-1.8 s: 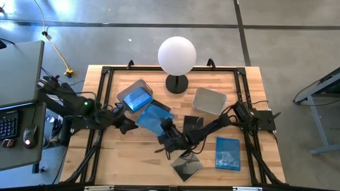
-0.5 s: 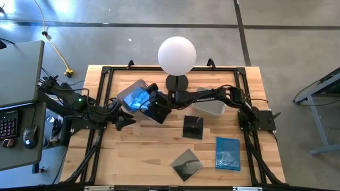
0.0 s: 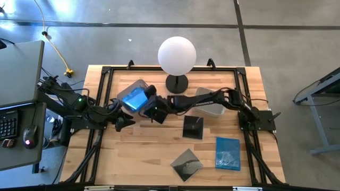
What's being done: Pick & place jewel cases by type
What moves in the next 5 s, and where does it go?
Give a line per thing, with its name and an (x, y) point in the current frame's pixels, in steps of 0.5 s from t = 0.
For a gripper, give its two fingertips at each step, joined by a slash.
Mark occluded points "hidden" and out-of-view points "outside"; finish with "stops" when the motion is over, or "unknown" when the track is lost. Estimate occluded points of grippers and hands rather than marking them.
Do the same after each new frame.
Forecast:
blue translucent jewel case: (228, 154) (228, 154) (228, 154) (228, 154) (228, 154) (223, 152) (210, 147) (200, 143) (199, 143) (194, 144) (190, 138)
black jewel case: (193, 127) (193, 127) (193, 127) (193, 127) (193, 127) (192, 126) (190, 121) (188, 118) (188, 118) (188, 118) (185, 112)
jewel case with gray artwork: (186, 165) (186, 165) (186, 165) (186, 165) (186, 165) (185, 165) (180, 165) (176, 164) (176, 165) (172, 167) (172, 167)
robot's left gripper: (134, 117)/(136, 122) (134, 118)/(136, 123) (140, 124)/(143, 129) (141, 125)/(144, 130) (142, 120)/(145, 125) (145, 117)/(147, 122) (145, 117)/(148, 122) (145, 113)/(148, 119) stops
robot's right gripper: (149, 99)/(147, 95) (171, 108)/(168, 106) (202, 136)/(200, 131) (219, 144)/(218, 139) (225, 154)/(224, 149) (215, 159)/(214, 154) (197, 151)/(195, 146) (186, 145)/(184, 140) (204, 144)/(203, 138) (199, 143)/(197, 138) (191, 132)/(188, 129)

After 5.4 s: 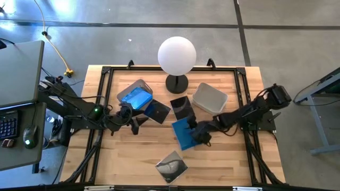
blue translucent jewel case: (187, 133) (187, 133) (187, 133) (187, 133) (187, 132) (187, 132) (188, 133) (191, 137) (192, 140) (190, 143) (177, 134)
robot's left gripper: (145, 111)/(149, 118) (155, 118)/(158, 125) (170, 120)/(172, 125) (174, 117)/(177, 124) (175, 120)/(179, 125) (174, 123)/(178, 128) (175, 126)/(179, 131) (176, 135)/(180, 139) (177, 134)/(181, 138) (181, 132)/(183, 135) (176, 118)/(174, 122)
robot's right gripper: (187, 134)/(184, 130) (191, 145)/(189, 140) (197, 150)/(195, 145) (197, 147)/(195, 143) (196, 143)/(194, 138) (197, 145)/(195, 139) (197, 143)/(194, 137) (195, 139)/(194, 134) (197, 140)/(196, 138) (195, 142)/(195, 142) (185, 136)/(185, 136)

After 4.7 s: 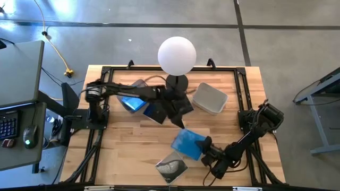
blue translucent jewel case: (189, 144) (169, 128) (158, 116) (146, 104) (139, 97) stops
robot's left gripper: (183, 125)/(184, 129) (165, 114)/(160, 117) (135, 100)/(126, 106) (138, 102)/(133, 108) (139, 102)/(134, 108) (139, 101)/(136, 107) (137, 97)/(137, 104) (132, 93)/(134, 100) (149, 110)/(150, 116) (155, 113)/(157, 118) (155, 117)/(157, 123)
robot's right gripper: (195, 143)/(194, 142) (174, 127)/(174, 126) (154, 102)/(153, 102) (149, 96)/(148, 95) (147, 101)/(145, 98) (151, 106)/(149, 104) (169, 106)/(167, 103) (185, 113)/(184, 110) (181, 116)/(180, 114) (178, 114)/(178, 109) (178, 116)/(179, 111)

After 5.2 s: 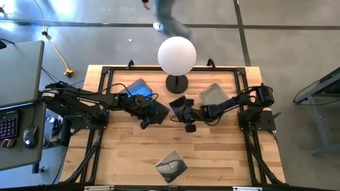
black jewel case: (182, 109) (182, 109) (184, 115) (186, 122) (188, 127) stops
robot's left gripper: (155, 117)/(157, 123) (156, 116)/(158, 122) (159, 116)/(160, 122) (159, 114)/(161, 119) (165, 118)/(167, 122) (176, 118)/(179, 123) (181, 118)/(185, 124) (182, 111)/(186, 116) (183, 116)/(186, 121) (183, 118)/(187, 122) (183, 120)/(187, 124)
robot's right gripper: (179, 117)/(179, 113) (182, 115)/(183, 111) (184, 123)/(183, 119) (188, 137)/(186, 133) (189, 139)/(188, 135) (189, 138)/(188, 134) (196, 142)/(195, 137) stops

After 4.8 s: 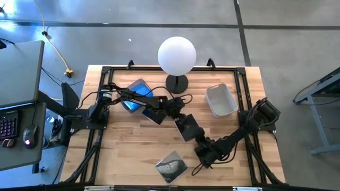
black jewel case: (188, 128) (189, 129) (189, 129) (190, 129) (191, 130) (190, 130) (190, 133) (186, 141) (181, 148) (181, 152) (180, 152)
dark navy jewel case: (156, 112) (156, 112) (156, 112) (156, 112) (156, 112) (156, 112) (156, 114) (156, 116) (156, 119) stops
robot's left gripper: (183, 120)/(187, 123) (184, 122)/(188, 125) (184, 124)/(188, 127) (184, 125)/(188, 128) (183, 127)/(187, 130) (183, 127)/(187, 130) (184, 129)/(188, 132) (183, 135)/(186, 139) (178, 140)/(181, 144) (177, 143)/(180, 147) (177, 142)/(180, 147)
robot's right gripper: (196, 141)/(194, 138) (195, 138)/(193, 135) (195, 136)/(194, 133) (196, 135)/(194, 133) (200, 132)/(198, 130) (196, 134)/(195, 131) (196, 138)/(195, 135) (191, 148)/(189, 144) (187, 157)/(184, 154) (189, 161)/(186, 157) (189, 161)/(186, 157)

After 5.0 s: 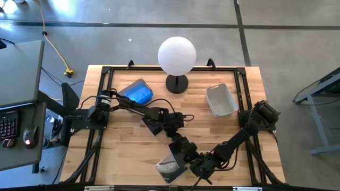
black jewel case: (180, 152) (180, 152) (179, 157) (178, 158) stops
robot's left gripper: (177, 142)/(180, 147) (177, 142)/(180, 147) (174, 148)/(176, 152) (175, 145)/(176, 149) (175, 144)/(176, 148) (175, 135)/(176, 141) (165, 144)/(165, 152) (165, 153)/(163, 163) (166, 153)/(162, 161) (166, 149)/(164, 157) (167, 151)/(163, 158)
robot's right gripper: (189, 161)/(186, 157) (188, 163)/(186, 159) (186, 168)/(183, 166) (184, 169)/(180, 166) (188, 165)/(186, 162) (190, 165)/(189, 162) (189, 167)/(188, 162) (192, 163)/(193, 158) (194, 162)/(194, 157) (204, 137)/(205, 133) (201, 145)/(202, 142)

